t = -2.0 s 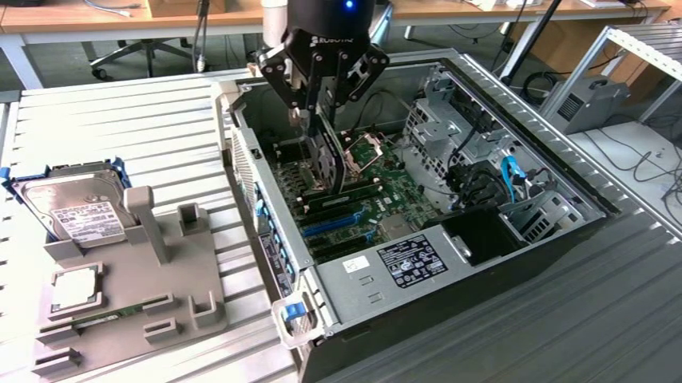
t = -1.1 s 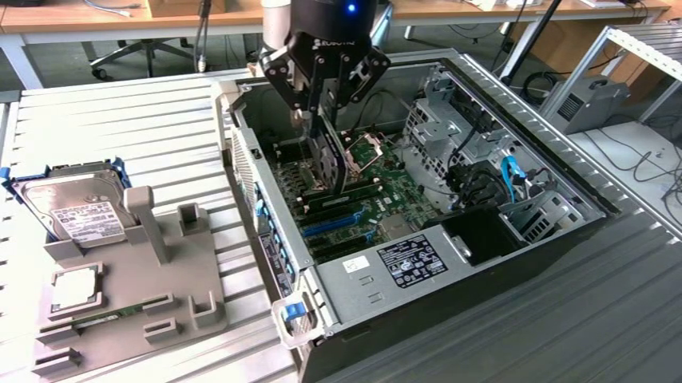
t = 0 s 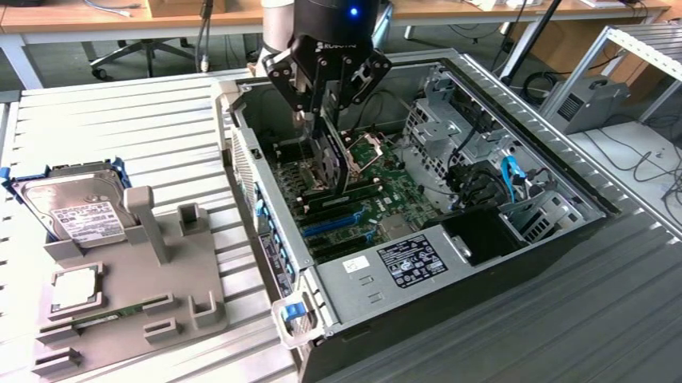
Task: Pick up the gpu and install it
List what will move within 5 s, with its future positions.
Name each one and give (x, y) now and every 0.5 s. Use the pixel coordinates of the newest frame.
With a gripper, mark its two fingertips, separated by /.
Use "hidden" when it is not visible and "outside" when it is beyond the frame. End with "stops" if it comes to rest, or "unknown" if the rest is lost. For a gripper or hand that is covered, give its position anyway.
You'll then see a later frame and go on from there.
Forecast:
graphics card with black fan: (322, 144) (326, 145) (337, 144) (356, 138) (361, 137) (362, 137) (364, 136) stops
gripper: (329, 131)/(316, 133) (331, 131)/(318, 133) (340, 129)/(328, 131) (358, 127)/(347, 129) (367, 127)/(356, 129) (368, 128)/(357, 129) (370, 128)/(359, 129) stops

